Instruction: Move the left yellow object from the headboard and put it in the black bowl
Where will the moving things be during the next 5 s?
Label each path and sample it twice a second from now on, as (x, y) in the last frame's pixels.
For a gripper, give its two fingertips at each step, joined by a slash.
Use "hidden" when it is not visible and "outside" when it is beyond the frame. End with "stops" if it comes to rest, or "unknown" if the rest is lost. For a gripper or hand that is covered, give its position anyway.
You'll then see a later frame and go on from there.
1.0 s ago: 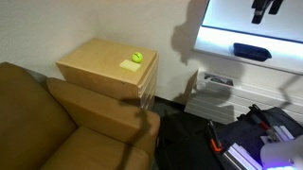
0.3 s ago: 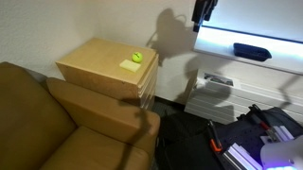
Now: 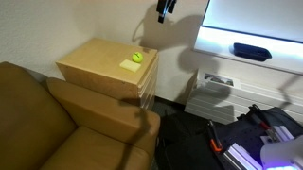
yellow sponge: (130, 66) (130, 66) (130, 66) (130, 66) (130, 66) (130, 66) (130, 66) (130, 66) (129, 64) (128, 58) (126, 51)
gripper: (169, 11)/(161, 21) (157, 22)/(149, 28) (135, 55)/(130, 60) (137, 61)/(133, 68) (142, 63)/(137, 71) (140, 61)/(134, 69) (139, 63)/(133, 71) (136, 65)/(129, 73) (136, 65)/(130, 72) (132, 69)/(130, 71) (129, 62)/(128, 63)

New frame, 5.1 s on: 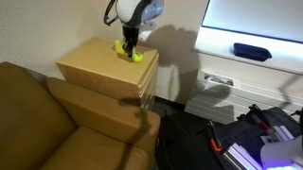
yellow sponge: (126, 50) (145, 45) (165, 41) (199, 51) (238, 59) (265, 59) (270, 56) (266, 50) (262, 44) (260, 42) (259, 43)
gripper: (131, 55)/(130, 57) (154, 44)/(153, 45) (176, 45)/(174, 46) (200, 59)/(198, 60) (245, 67)/(243, 68) (258, 67)/(255, 67) (294, 55)/(290, 55) (286, 58)/(283, 58) (265, 49)/(262, 48) (255, 47)/(253, 46) (254, 49)/(253, 47)

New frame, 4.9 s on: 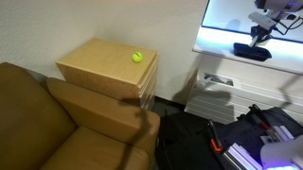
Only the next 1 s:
yellow sponge: (258, 41) (262, 48) (257, 44)
gripper: (253, 46)/(251, 45) (254, 52)/(253, 51) (249, 48)/(248, 47)

